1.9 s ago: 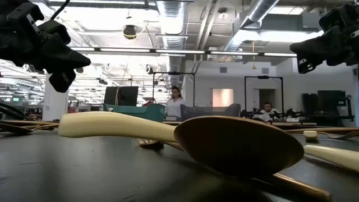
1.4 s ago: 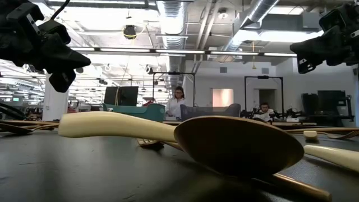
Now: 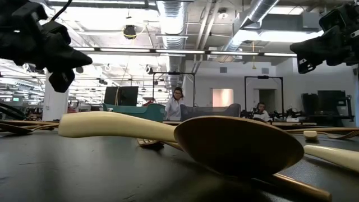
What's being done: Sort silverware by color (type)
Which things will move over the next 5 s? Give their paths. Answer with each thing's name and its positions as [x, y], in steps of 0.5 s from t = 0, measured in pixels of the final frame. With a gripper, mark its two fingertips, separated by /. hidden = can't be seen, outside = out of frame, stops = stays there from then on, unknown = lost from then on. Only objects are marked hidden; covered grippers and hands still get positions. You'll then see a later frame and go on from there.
left gripper: [92, 62]/[91, 59] [97, 64]/[96, 62] [100, 62]/[99, 59] [102, 59]/[102, 56] [107, 62]/[108, 57] [111, 69]/[113, 62] [109, 74]/[113, 69] [107, 78]/[112, 72] stops
right gripper: [290, 48]/[292, 46] [290, 46]/[292, 44] [285, 63]/[285, 60] [281, 81]/[279, 76] [267, 91]/[264, 87] [242, 97]/[237, 94] [216, 107]/[212, 105] [231, 111]/[228, 110] [237, 103]/[233, 101] [240, 92]/[237, 90] [245, 90]/[242, 87]

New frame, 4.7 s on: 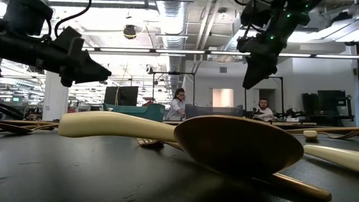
gold spoon: [313, 130] [313, 130] [313, 130] [313, 130] [313, 130] [313, 130] [313, 130] [313, 130] [313, 130] [312, 130] [264, 107]
left gripper: [107, 78]/[111, 74] [106, 76]/[110, 71] [110, 71]/[114, 66] [115, 66]/[117, 61] [117, 65]/[119, 59] [116, 69]/[118, 64] [115, 73]/[117, 67] [114, 75]/[117, 70] [111, 83]/[115, 78] [109, 87]/[113, 83] [111, 82]/[115, 78]
right gripper: [247, 89]/[243, 86] [245, 90]/[241, 87] [256, 97]/[252, 95] [268, 105]/[264, 103] [276, 107]/[271, 105] [295, 119]/[289, 118] [299, 126]/[293, 124] [293, 127]/[287, 126] [291, 128]/[285, 127] [291, 132]/[286, 131] [248, 107]/[245, 105]

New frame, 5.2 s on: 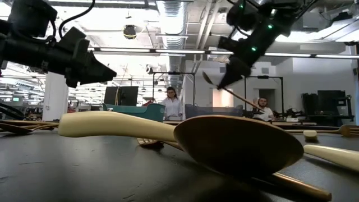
gold spoon: [232, 92] [216, 87] [205, 98] [196, 113] stops
left gripper: [112, 79]/[117, 74] [111, 80]/[116, 75] [111, 81]/[116, 76] [111, 81]/[116, 76] [114, 77]/[118, 70] [126, 75]/[130, 70] [144, 101]/[150, 97] [167, 122]/[173, 118] [152, 115]/[162, 113] [116, 85]/[136, 85] [128, 89]/[134, 88]
right gripper: [220, 89]/[218, 87] [205, 80]/[203, 78] [206, 78]/[204, 76] [211, 79]/[209, 77] [213, 97]/[209, 93] [203, 85]/[200, 79] [213, 95]/[208, 88] [224, 103]/[219, 97] [234, 102]/[229, 96] [243, 94]/[238, 89] [253, 96]/[248, 90]

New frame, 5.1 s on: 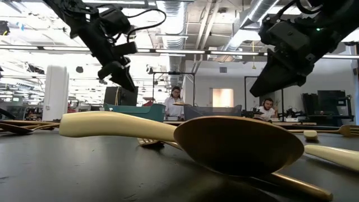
cream-handled utensil: hidden hidden hidden hidden hidden [117, 93] [116, 95] [120, 111] stops
left gripper: [133, 92]/[135, 90] [125, 102]/[129, 102] [118, 111]/[123, 110] [112, 119]/[117, 119] [114, 114]/[118, 114] [122, 97]/[125, 95] [121, 98]/[124, 97] [119, 110]/[122, 109] [124, 93]/[127, 92] [142, 76]/[144, 74] [136, 78]/[138, 76]
right gripper: [255, 97]/[250, 91] [253, 98]/[248, 93] [252, 99]/[247, 94] [252, 100]/[247, 96] [251, 101]/[247, 97] [251, 101]/[247, 97] [250, 94]/[246, 91] [246, 78]/[244, 75] [245, 57]/[241, 53] [258, 68]/[254, 62] [257, 71]/[254, 65]

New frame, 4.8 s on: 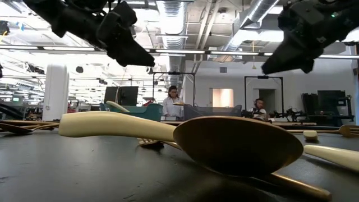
left gripper: [153, 66]/[154, 63] [112, 98]/[114, 95] [91, 108]/[94, 106] [71, 117]/[75, 115] [96, 107]/[99, 105] [143, 89]/[146, 87] [154, 96]/[160, 93] [130, 72]/[145, 70] [129, 84]/[150, 84] [135, 108]/[161, 109] [151, 120]/[178, 121]
right gripper: [265, 74]/[261, 68] [246, 66]/[242, 60] [240, 73]/[236, 68] [240, 75]/[236, 70] [241, 80]/[237, 76] [245, 86]/[242, 80] [247, 75]/[245, 69] [243, 63]/[241, 57] [249, 65]/[247, 59] [258, 70]/[255, 63] [262, 70]/[258, 62]

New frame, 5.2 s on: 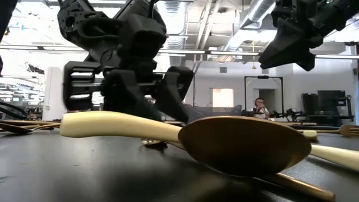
cream-handled gold spoon: [190, 140] [190, 140] [190, 140] [217, 140] [259, 140] [263, 140] stops
gold fork: [233, 165] [233, 165] [233, 165] [228, 158] [189, 133] [140, 113] hidden hidden hidden hidden hidden
cream-handled utensil: [338, 157] [338, 157] [338, 157] [338, 157] hidden [354, 150] stops
left gripper: [160, 122]/[186, 122] [159, 112]/[187, 110] [152, 130]/[182, 126] [155, 140]/[179, 138] [148, 128]/[157, 126] [120, 108]/[127, 106] outside outside outside outside outside
right gripper: [263, 68]/[259, 61] [261, 71]/[256, 63] [262, 69]/[258, 61] [263, 67]/[259, 59] [261, 66]/[258, 57] [256, 65]/[253, 58] [249, 65]/[246, 58] [243, 62]/[238, 55] [241, 60]/[236, 52] stops

